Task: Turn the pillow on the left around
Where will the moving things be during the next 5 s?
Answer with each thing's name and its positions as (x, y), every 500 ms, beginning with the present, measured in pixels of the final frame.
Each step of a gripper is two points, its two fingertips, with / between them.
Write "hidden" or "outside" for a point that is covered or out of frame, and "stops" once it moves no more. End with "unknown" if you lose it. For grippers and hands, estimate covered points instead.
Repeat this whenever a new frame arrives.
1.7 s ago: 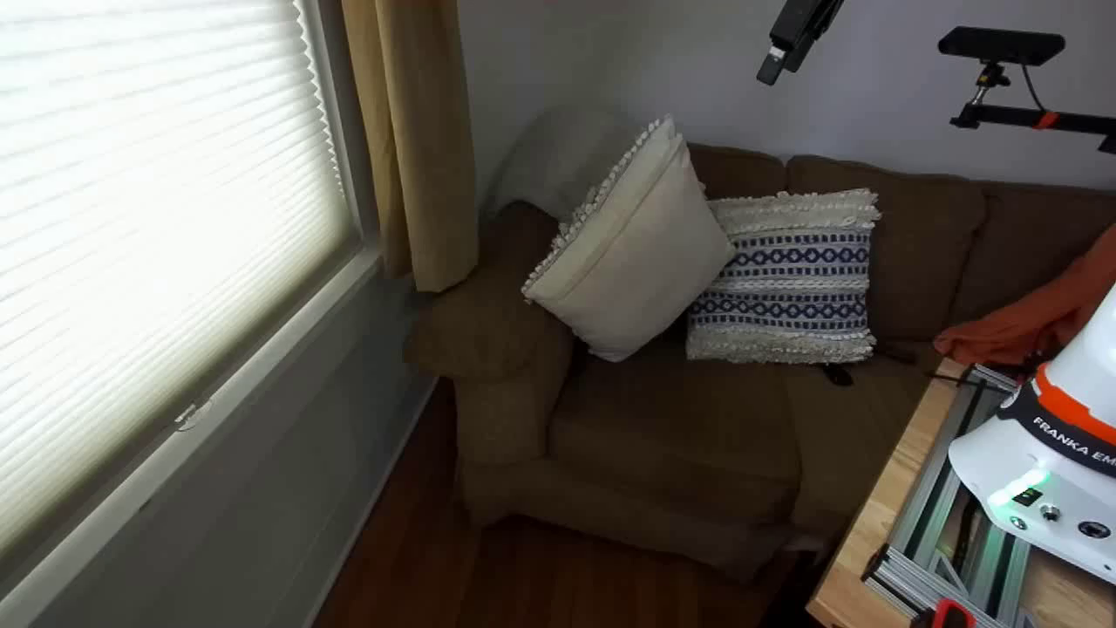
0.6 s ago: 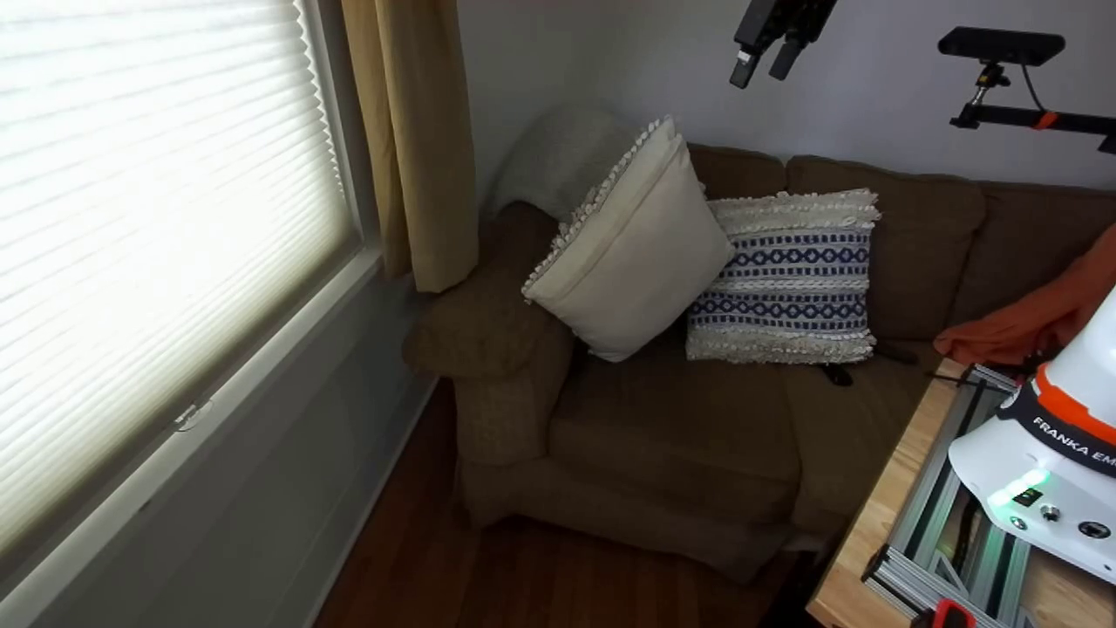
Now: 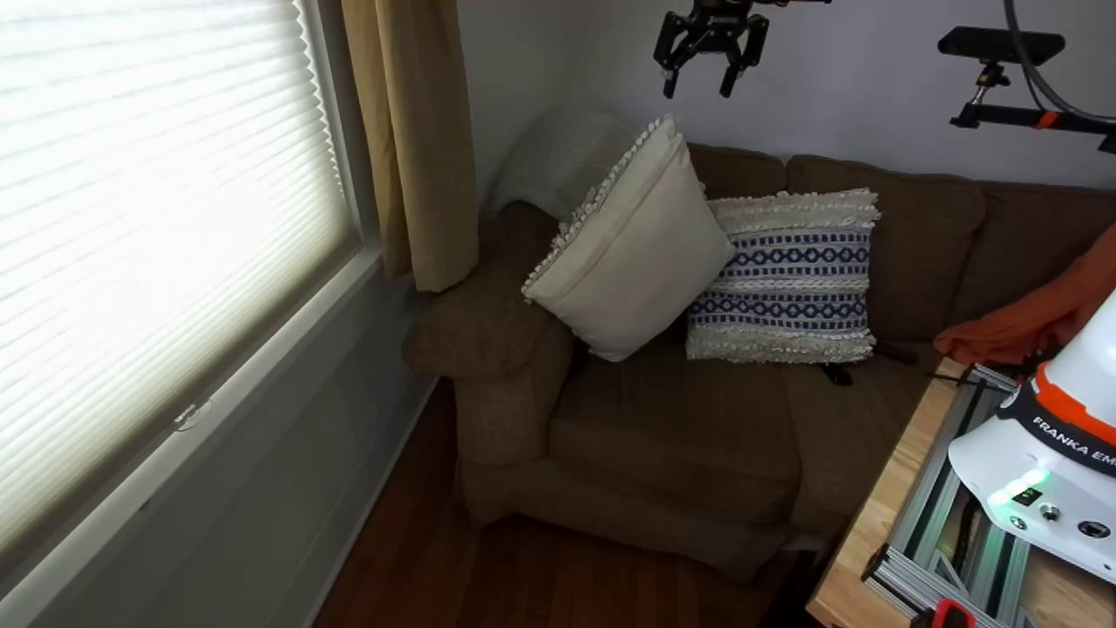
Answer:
gripper: (723, 95)/(671, 96) (701, 106)/(650, 100) (682, 119)/(638, 106) (681, 124)/(649, 105) (681, 124)/(659, 102) (684, 124)/(664, 103) (675, 133)/(669, 111) (653, 148)/(660, 125) (650, 145)/(654, 122) (663, 151)/(655, 132) (661, 159)/(658, 150)

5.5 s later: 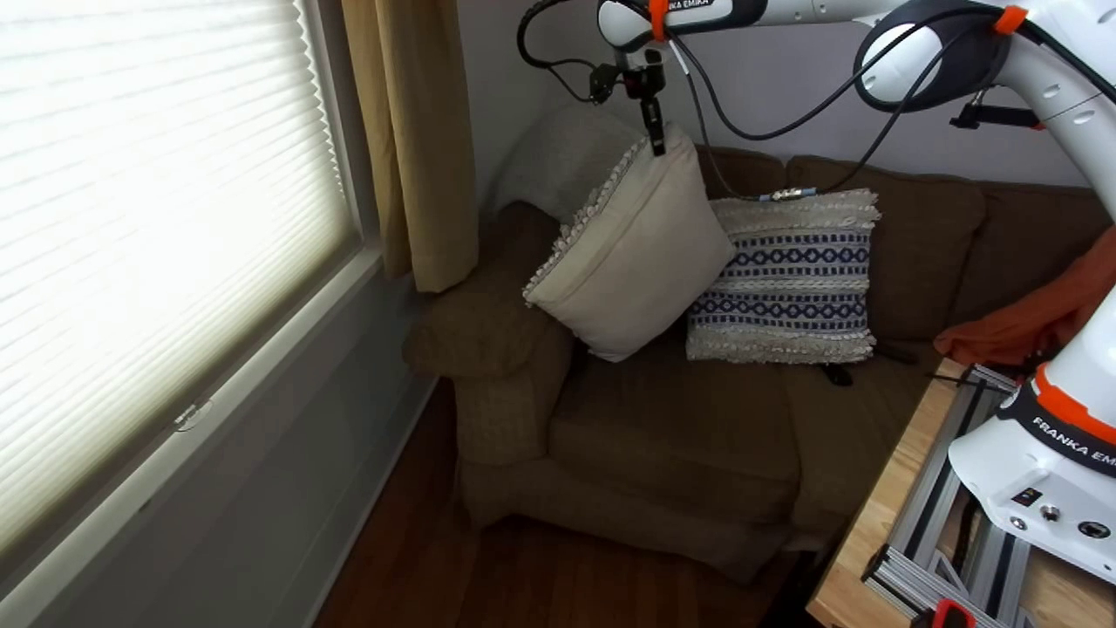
white pillow with blue patterned front: (633, 251) (628, 226) (636, 207) (646, 203) (649, 210) (649, 218) (658, 223) (682, 215) (696, 209) stops
gripper: (662, 153)/(660, 151) (664, 116)/(662, 114) (672, 90)/(667, 88) (680, 71)/(673, 70) (679, 85)/(672, 84) (674, 95)/(666, 95) (677, 89)/(670, 89) (691, 75)/(685, 77) (707, 75)/(702, 77) (715, 68)/(712, 70) (720, 69)/(719, 71)

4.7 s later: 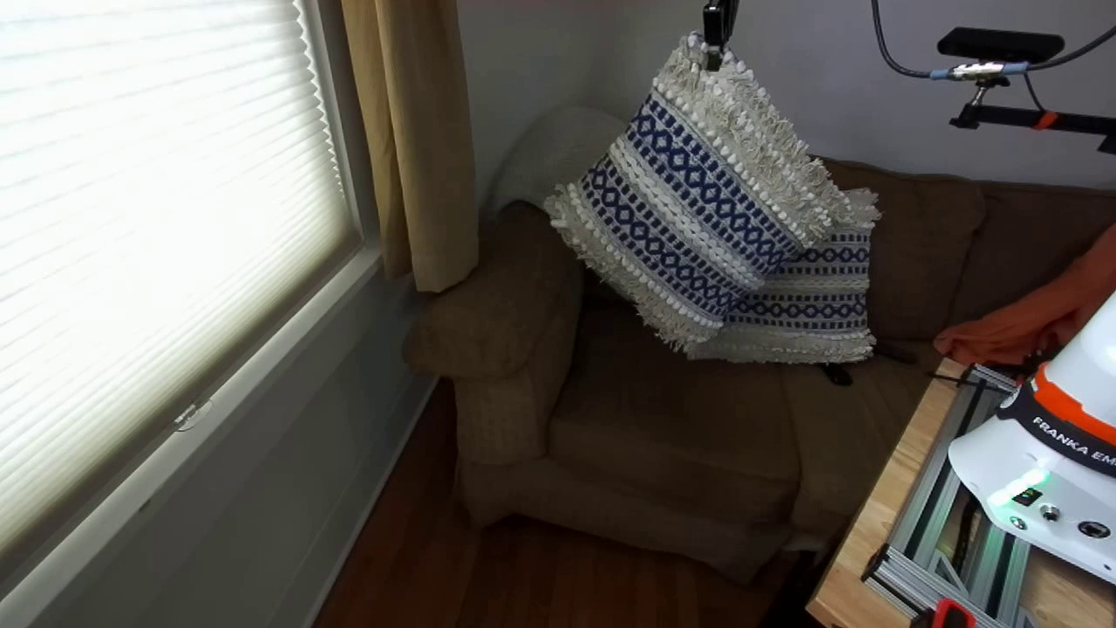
white pillow with blue patterned front: (694, 199) (692, 209) (674, 229) (659, 246) (651, 255) (642, 259) stops
gripper: (718, 68)/(716, 69) (717, 78)/(717, 79) (700, 115)/(702, 117) (693, 133)/(694, 134) (673, 151)/(674, 152) (648, 148)/(644, 152) (643, 116)/(619, 123) (668, 98)/(630, 100) (698, 86)/(654, 86) (727, 67)/(685, 71) (766, 83)/(727, 89)

